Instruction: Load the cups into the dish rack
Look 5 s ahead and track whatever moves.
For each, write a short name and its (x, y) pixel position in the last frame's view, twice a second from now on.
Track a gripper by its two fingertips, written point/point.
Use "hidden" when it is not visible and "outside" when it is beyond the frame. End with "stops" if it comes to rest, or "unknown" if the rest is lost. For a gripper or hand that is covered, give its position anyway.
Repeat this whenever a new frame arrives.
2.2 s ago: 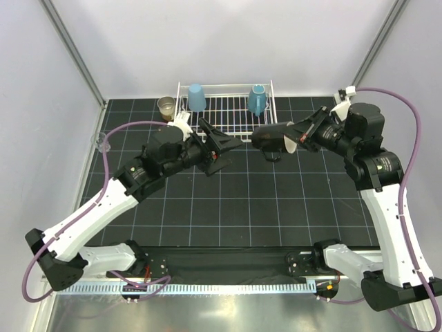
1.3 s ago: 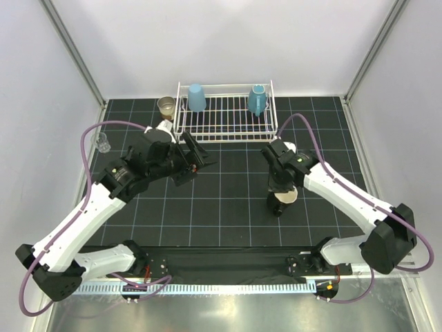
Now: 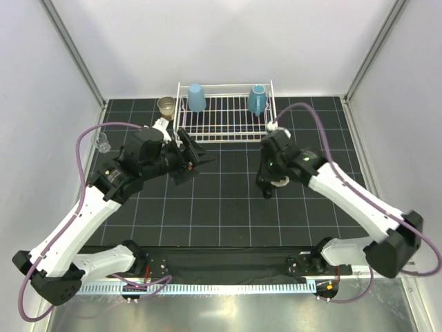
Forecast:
black mug: (271, 179) (258, 138) (247, 128) (243, 130) (229, 132) (214, 122) (218, 114) (217, 102) (224, 104) stops
robot's left gripper: (200, 171)/(214, 157) (227, 165)/(237, 151) (244, 156)/(252, 141) (257, 146)/(258, 145) (238, 155)/(239, 154) (220, 144)/(222, 144) (217, 124)/(219, 123) (219, 114)/(221, 114) (224, 119)/(226, 119) (225, 120)/(226, 120) (223, 116)/(224, 116)
robot's right gripper: (260, 177)/(262, 177) (253, 129)/(254, 130) (244, 121)/(244, 122) (244, 123)/(244, 123) (250, 140)/(253, 142) (267, 181)/(279, 182) (286, 191)/(302, 191) (296, 177)/(315, 177) (299, 172)/(320, 172) stops

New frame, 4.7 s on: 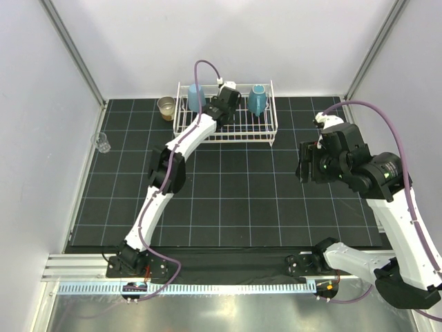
black mug: (227, 104) (225, 102) (223, 100) (222, 96) stops
robot's left gripper: (224, 117)/(226, 117) (221, 114)/(223, 115) (219, 114)/(221, 114) (217, 109)/(227, 109) (215, 97)/(226, 96) (185, 104)/(202, 101) (144, 111)/(161, 103) (147, 113)/(159, 105) (155, 110)/(165, 101) (156, 115)/(164, 106) (162, 113)/(162, 112)
robot's right gripper: (298, 173)/(319, 171) (300, 171)/(321, 170) (300, 171)/(321, 170) (301, 170)/(322, 170) (299, 171)/(320, 170) (292, 180)/(315, 179) (293, 173)/(318, 173) (283, 168)/(309, 167) (278, 164)/(306, 163) stops

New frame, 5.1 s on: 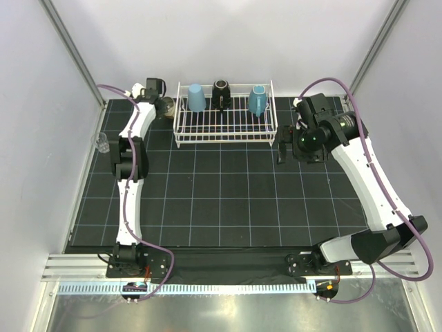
cream and brown cup: (166, 109) (160, 98) (162, 109) (167, 156) (168, 172) (170, 172) (171, 166) (172, 167) (169, 166) (192, 147) (235, 123)
robot's left gripper: (162, 113)/(162, 112) (153, 105)/(153, 105) (150, 105)/(150, 105) (159, 160)/(159, 160) (163, 176)/(163, 176) (169, 174)/(169, 174) (169, 166)/(169, 166) (170, 167)/(170, 167) (169, 167)/(169, 167) (175, 181)/(168, 165) (172, 175)/(173, 159)
robot's right gripper: (280, 163)/(307, 163) (276, 168)/(303, 168) (265, 185)/(287, 183) (248, 207)/(261, 206) (221, 201)/(226, 198) (183, 180)/(191, 182) (174, 174)/(183, 177) (173, 165)/(181, 168) (173, 164)/(178, 167) (196, 139)/(204, 144) (234, 106)/(250, 112)

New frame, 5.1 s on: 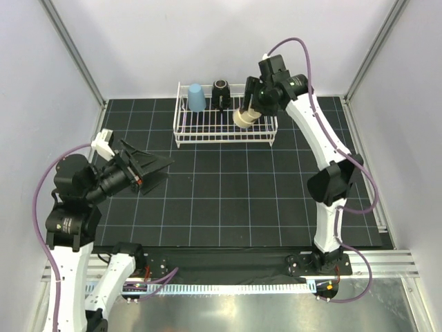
cream and brown cup: (247, 116) (260, 121) (261, 121) (261, 124) (261, 127) (261, 127) (261, 127) hidden (261, 127) stops
robot's left gripper: (169, 172)/(172, 158) (168, 161)/(175, 148) (167, 159)/(175, 146) (166, 157)/(175, 144) (167, 159)/(175, 145) (165, 163)/(172, 148) (156, 180)/(164, 164) (154, 191)/(159, 175) (127, 182)/(133, 165) (100, 167)/(103, 157) (95, 151)/(100, 137)
robot's right gripper: (242, 110)/(260, 114) (255, 116)/(272, 117) (255, 119)/(272, 119) (255, 121)/(271, 121) (254, 125)/(271, 124) (251, 125)/(272, 125) (241, 116)/(265, 115) (221, 171)/(245, 161) (245, 199)/(266, 188) (243, 181)/(267, 172) (252, 175)/(276, 169)

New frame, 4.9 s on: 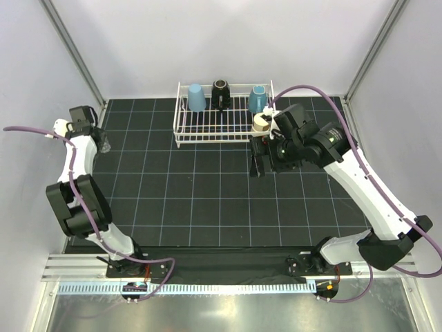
clear glass cup: (102, 142) (102, 142) (102, 142) (102, 142) (104, 143) (113, 142) (148, 128) (169, 144) (178, 159) (195, 157) (220, 166)
robot's left gripper: (96, 153)/(100, 140) (95, 142)/(100, 129) (95, 150)/(99, 137) (97, 151)/(100, 140) (100, 150)/(101, 147) (108, 148)/(108, 148) (141, 133)/(141, 133) (159, 154)/(159, 154) (168, 174)/(168, 174) (187, 161)/(187, 161) (210, 167)/(210, 167)
robot's right gripper: (252, 174)/(276, 169) (253, 174)/(277, 170) (254, 171)/(278, 168) (255, 170)/(278, 167) (256, 168)/(280, 165) (258, 165)/(282, 162) (261, 175)/(284, 171) (248, 184)/(262, 179) (230, 187)/(236, 184) (231, 196)/(237, 191) (225, 184)/(233, 180)

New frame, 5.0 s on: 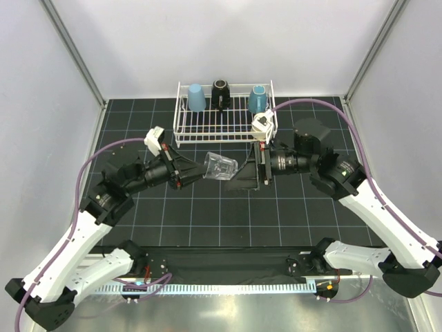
clear glass cup: (220, 167) (222, 158) (221, 159) (218, 160) (215, 158) (216, 155) (215, 149) (224, 128) (232, 118) (239, 116) (240, 118)
robot's left gripper: (210, 168)/(210, 168) (212, 160)/(212, 160) (212, 163)/(212, 163) (209, 163)/(209, 163) (208, 162)/(208, 162) (209, 159)/(209, 159) (208, 173)/(203, 158) (193, 186)/(190, 163) (175, 156)/(183, 137) (166, 160)/(181, 143) (161, 164)/(178, 147)
robot's right gripper: (226, 186)/(233, 181) (219, 170)/(224, 166) (216, 162)/(224, 160) (218, 159)/(224, 157) (217, 155)/(221, 153) (215, 154)/(218, 153) (214, 150)/(218, 150) (222, 125)/(231, 128) (231, 111)/(243, 115) (238, 113)/(250, 115) (234, 120)/(245, 121)

